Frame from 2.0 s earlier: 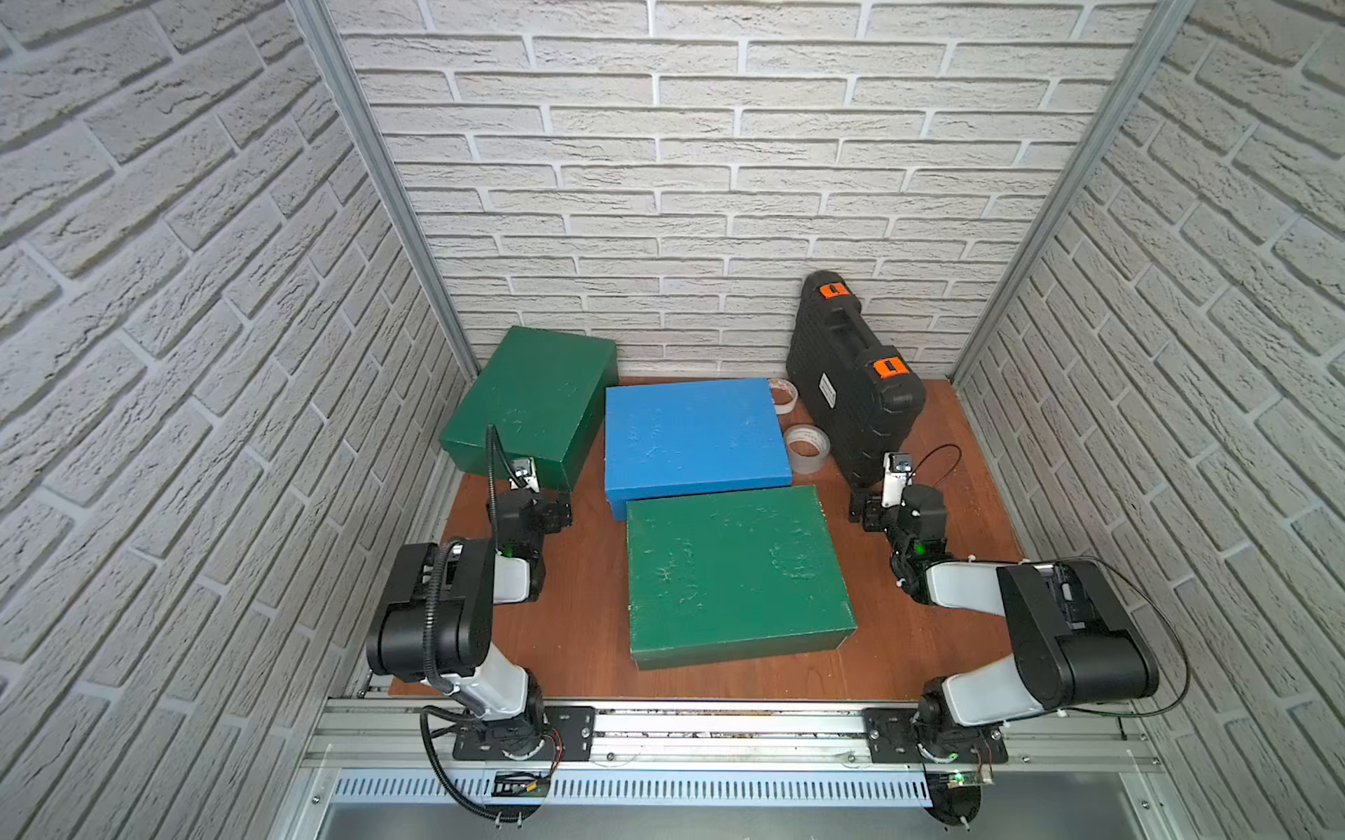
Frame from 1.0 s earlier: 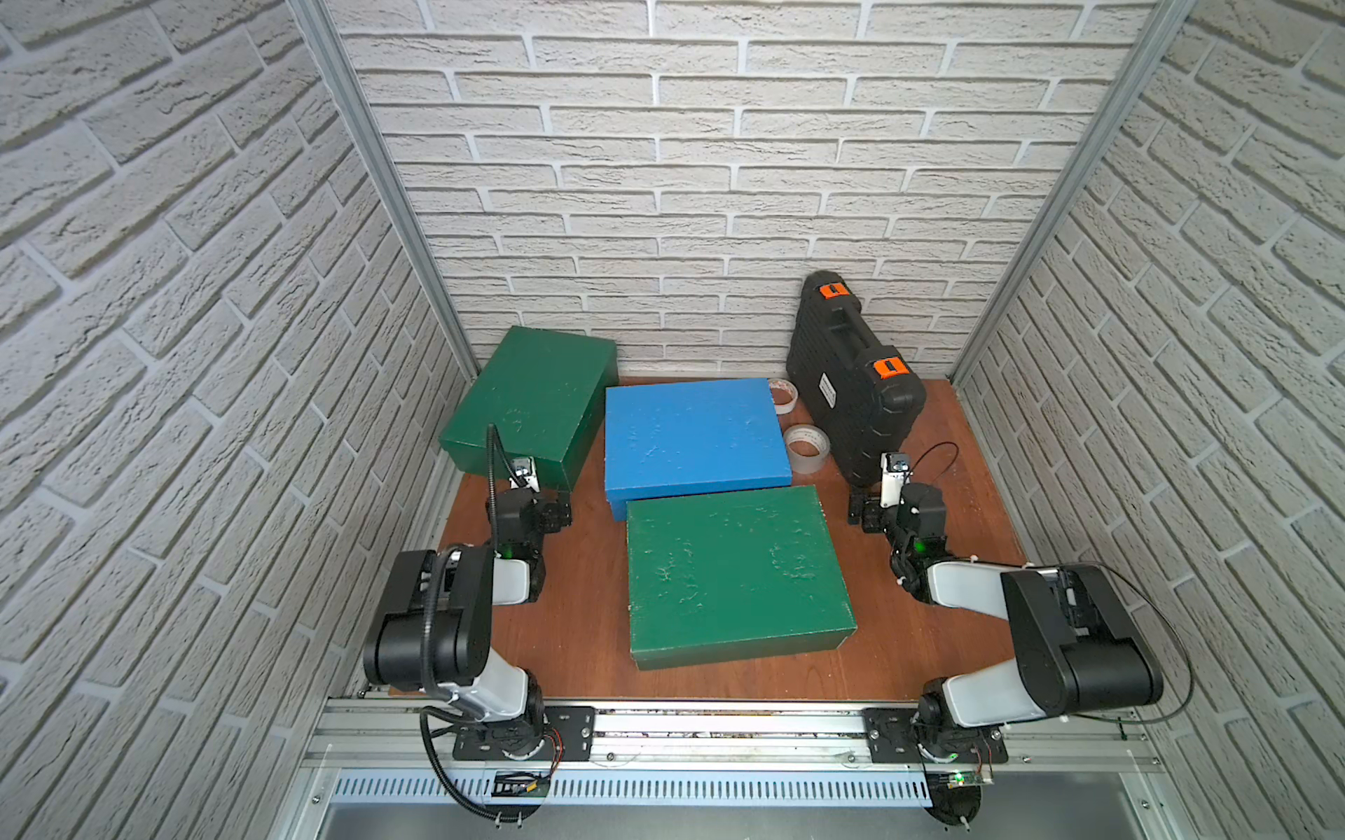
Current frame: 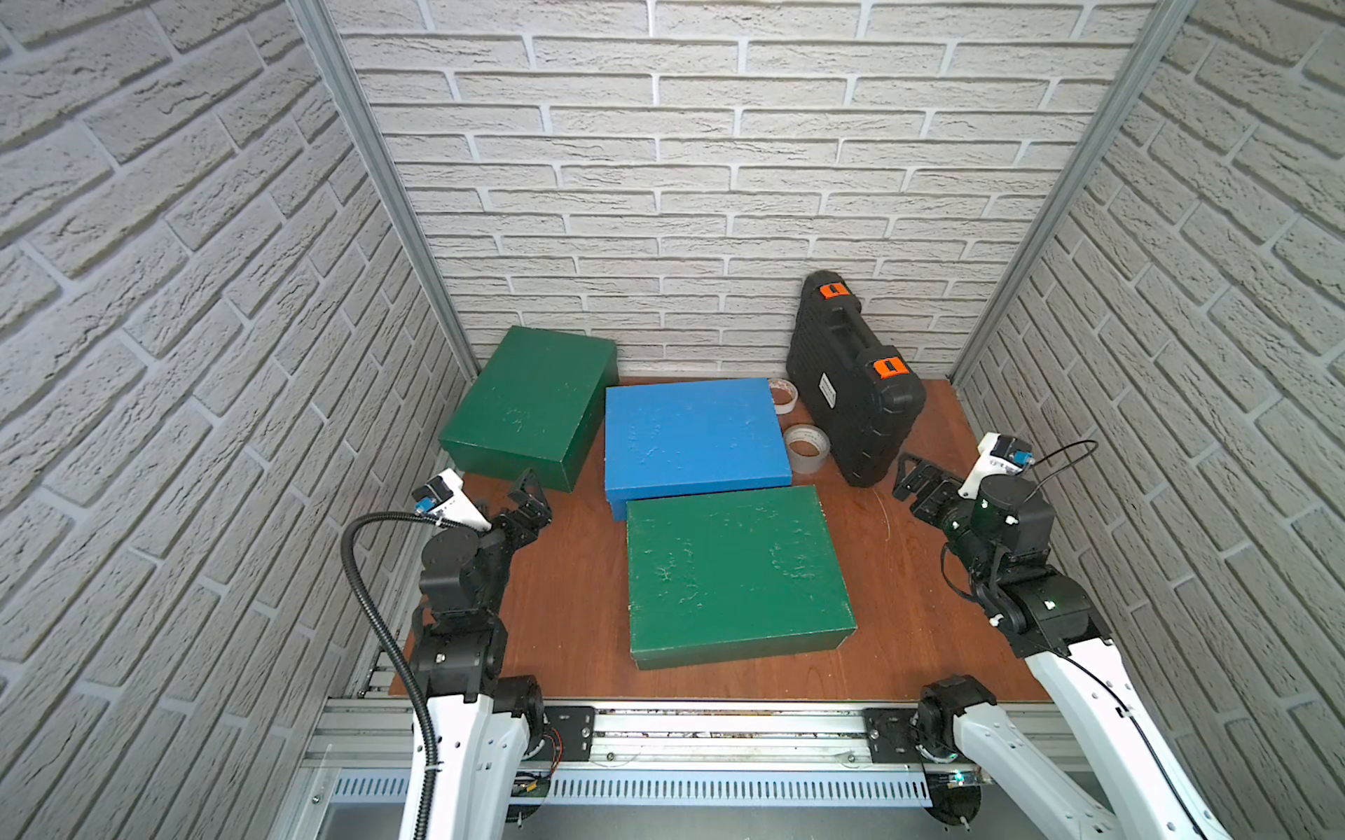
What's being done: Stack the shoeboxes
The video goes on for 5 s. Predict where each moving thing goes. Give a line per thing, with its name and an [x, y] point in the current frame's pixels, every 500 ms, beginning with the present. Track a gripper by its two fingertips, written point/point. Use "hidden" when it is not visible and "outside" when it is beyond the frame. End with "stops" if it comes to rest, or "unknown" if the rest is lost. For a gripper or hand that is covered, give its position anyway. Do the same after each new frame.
robot's left gripper: [486, 498]/[532, 472] [525, 526]/[564, 501] [563, 467]/[602, 444] [571, 472]/[609, 449] [597, 449]/[633, 429] [614, 441]/[650, 423] [615, 439]/[652, 422] [582, 421]/[625, 404] [579, 561]/[617, 536] [600, 570]/[635, 544] [646, 544]/[680, 521]
robot's right gripper: [902, 456]/[951, 482] [839, 481]/[883, 497] [760, 453]/[809, 454] [740, 456]/[787, 455] [739, 454]/[783, 454] [745, 456]/[789, 458] [754, 452]/[798, 456] [792, 445]/[840, 452] [843, 527]/[891, 537] [835, 548]/[880, 563] [803, 547]/[844, 562]

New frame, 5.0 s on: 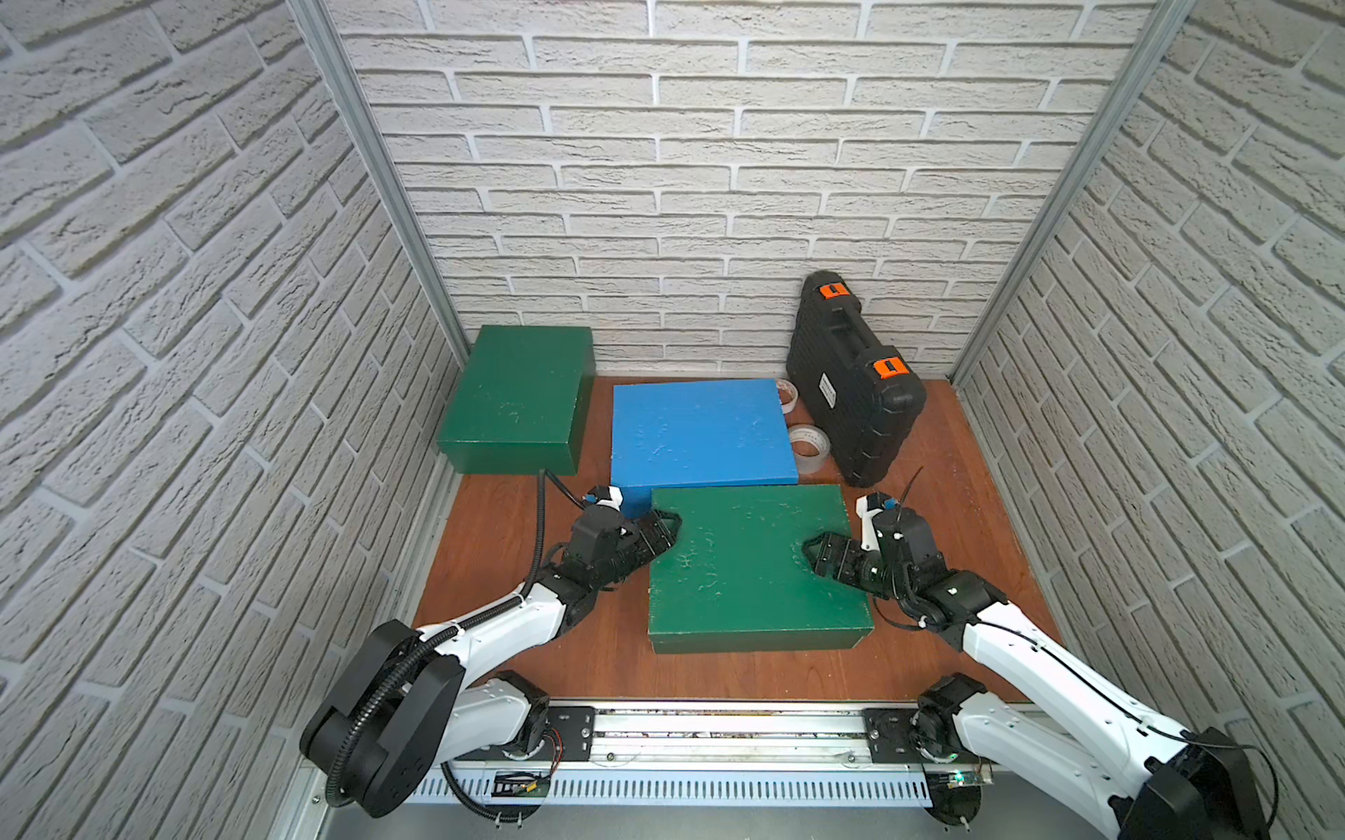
scuffed green shoebox: [752, 565] [752, 565] [752, 564] [751, 560] [740, 563] [726, 554] [717, 539] [713, 494] [710, 456] [711, 427] [714, 420]
robot's left gripper: [646, 544]/[680, 521] [644, 548]/[677, 525] [638, 557]/[671, 534] [649, 547]/[681, 523] [642, 554]/[677, 529] [629, 551]/[670, 525] [615, 525]/[659, 500] [611, 486]/[660, 462] [615, 440]/[660, 414] [624, 415]/[662, 387] [624, 408]/[661, 380]
robot's right gripper: [803, 547]/[844, 562] [806, 546]/[849, 562] [810, 540]/[849, 559] [804, 532]/[841, 550] [790, 546]/[828, 561] [780, 545]/[823, 557] [778, 521]/[823, 533] [765, 465]/[813, 480] [760, 416]/[805, 433] [761, 390]/[800, 410] [765, 389]/[807, 408]

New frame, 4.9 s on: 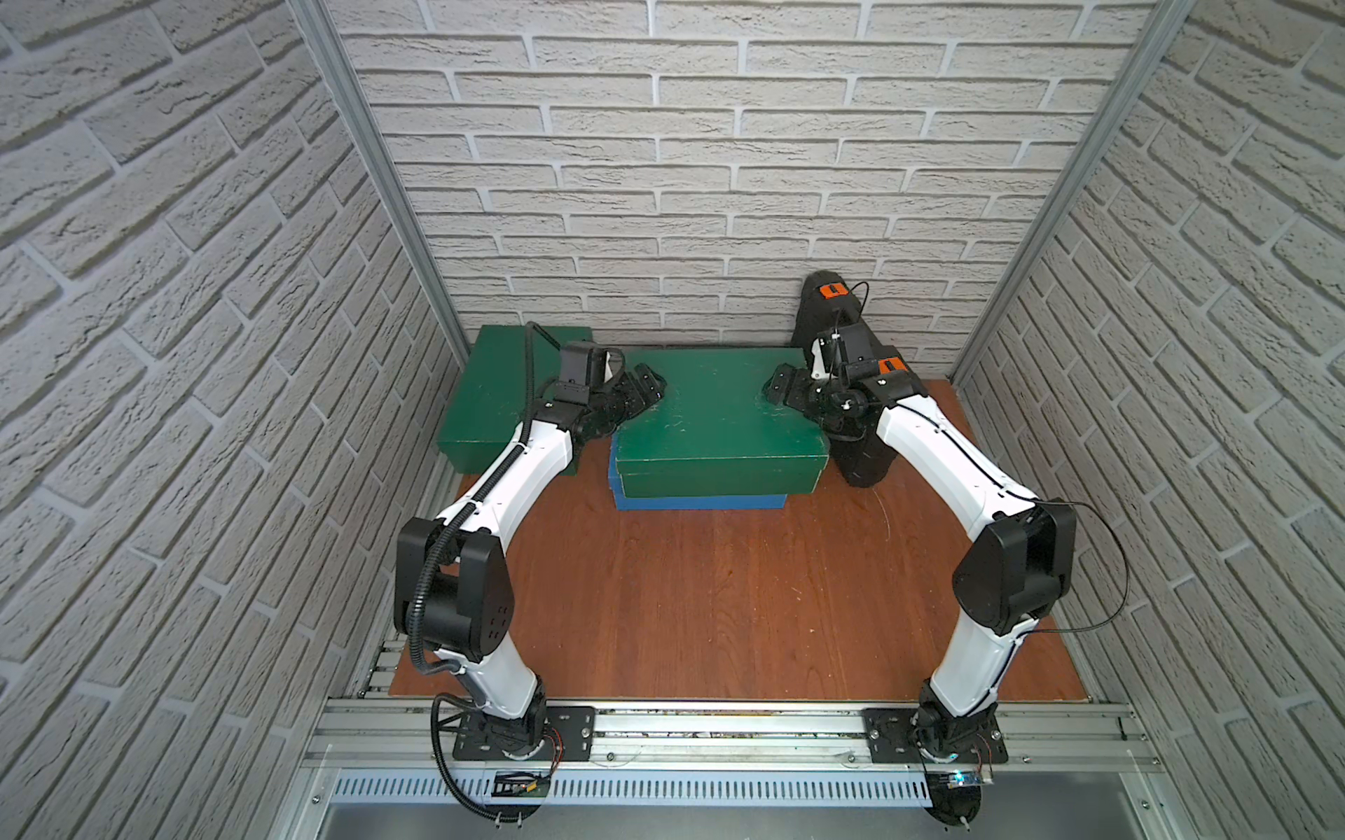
scuffed green shoebox: [714, 420] [710, 423] [708, 423] [708, 417] [708, 411] [708, 406] stops
robot's left gripper: [629, 409]/[665, 381] [562, 390]/[600, 363] [580, 496]/[617, 479] [590, 490]/[626, 474] [591, 479]/[628, 462] [589, 471]/[627, 453] [586, 464]/[624, 448] [569, 431]/[606, 413] [589, 408]/[618, 389] [609, 409]/[636, 390] [603, 410]/[631, 391]
robot's right gripper: [765, 388]/[808, 407] [802, 371]/[849, 388] [833, 487]/[879, 500] [799, 482]/[843, 495] [776, 466]/[820, 479] [775, 465]/[819, 477] [785, 455]/[830, 468] [773, 387]/[812, 405] [757, 373]/[791, 393] [762, 374]/[796, 395] [770, 379]/[804, 401]

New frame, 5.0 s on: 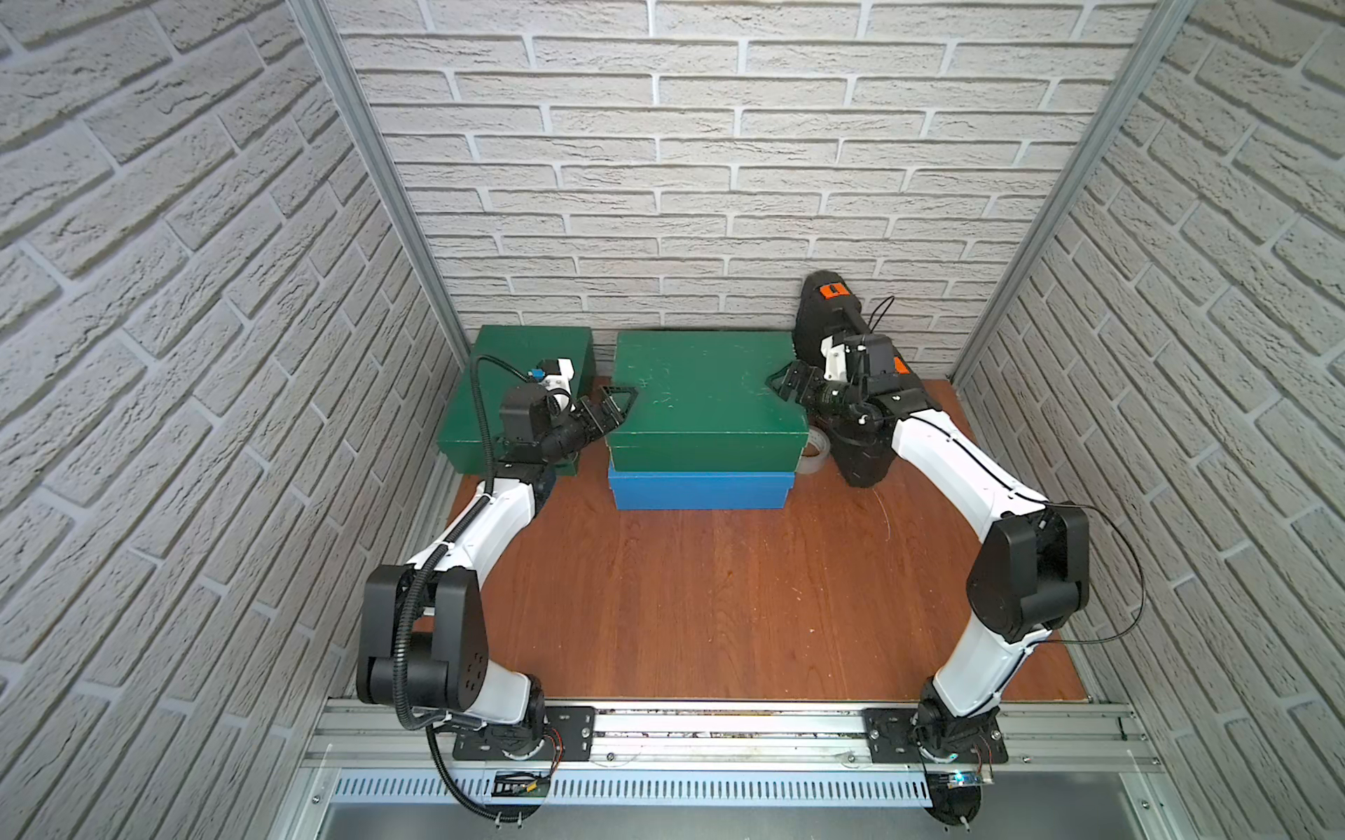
smooth green shoebox: [519, 399] [519, 399] [519, 399] [519, 399] [519, 399] [519, 399] [519, 397] [517, 414] [511, 467] [518, 486] [521, 493]
robot's left gripper: [605, 410]/[633, 391] [534, 404]/[569, 381] [461, 440]/[488, 403] [499, 481]/[499, 443] [500, 478]/[495, 447] [500, 456]/[499, 425] [501, 453]/[500, 433] [502, 470]/[501, 453] [501, 540]/[503, 523] [514, 564]/[515, 546] [495, 571]/[510, 519]
robot's right gripper: [770, 380]/[803, 402] [807, 351]/[846, 374] [732, 467]/[776, 461] [795, 501]/[843, 495] [805, 492]/[857, 489] [798, 494]/[849, 490] [798, 492]/[849, 489] [798, 492]/[848, 489] [789, 493]/[837, 490] [763, 502]/[809, 501] [723, 508]/[770, 502]

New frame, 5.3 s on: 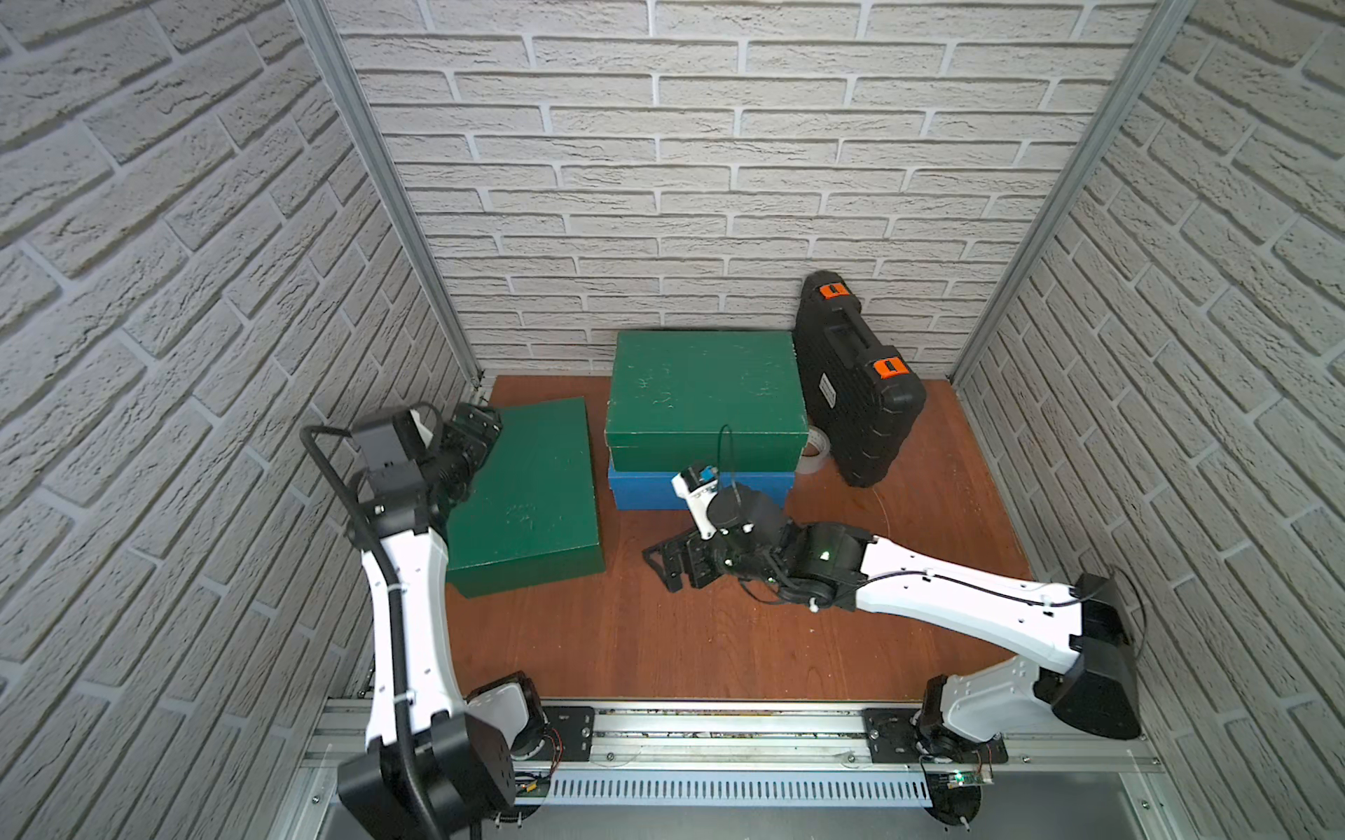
smooth green shoebox: [521, 493] [521, 493] [521, 493] [528, 496] [551, 528] [577, 556] [603, 574] [628, 577] [666, 568] [704, 560] [714, 558]
robot's left gripper: [473, 460]/[497, 412] [445, 368]/[485, 337] [464, 374]/[507, 355] [460, 413]/[504, 397] [459, 465]/[506, 443] [482, 489]/[528, 464] [510, 496]/[556, 472] [545, 490]/[594, 473] [576, 506]/[626, 493] [618, 512]/[669, 504] [609, 523]/[656, 512]
robot's right gripper: [646, 553]/[693, 529] [578, 609]/[624, 572] [574, 616]/[611, 588] [568, 612]/[606, 585] [598, 605]/[636, 585] [663, 606]/[702, 593] [703, 609]/[744, 598] [721, 597]/[764, 589] [763, 563]/[806, 569] [814, 543]/[857, 560] [829, 532]/[874, 554]

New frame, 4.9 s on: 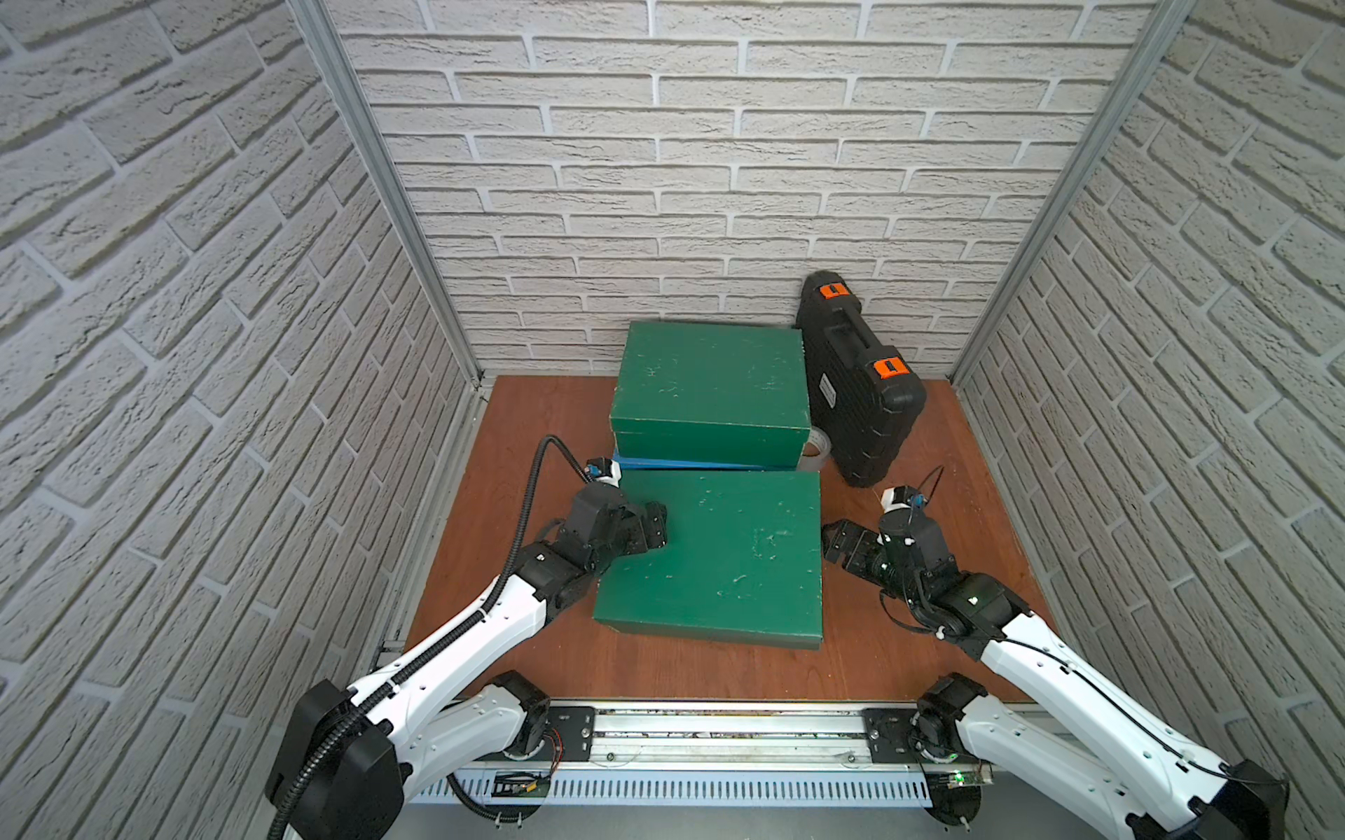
smooth green shoebox: [714, 554] [714, 567] [715, 567] [716, 567] [717, 567] [719, 565] [714, 565] [712, 556] [717, 536] [738, 489] [746, 422]
robot's left gripper: [613, 518]/[663, 510] [608, 530]/[651, 517] [606, 545]/[641, 528] [619, 545]/[648, 527] [624, 546]/[650, 527] [629, 541]/[653, 522] [625, 547]/[653, 524] [616, 541]/[648, 516] [611, 527]/[650, 501] [629, 472]/[680, 452] [632, 391]/[685, 366]
robot's right gripper: [823, 530]/[867, 551] [841, 538]/[889, 560] [793, 557]/[835, 572] [777, 558]/[816, 575] [777, 557]/[814, 577] [775, 557]/[813, 576] [767, 559]/[808, 576] [764, 542]/[807, 557] [770, 523]/[814, 538] [803, 480]/[849, 495] [805, 390]/[855, 412]

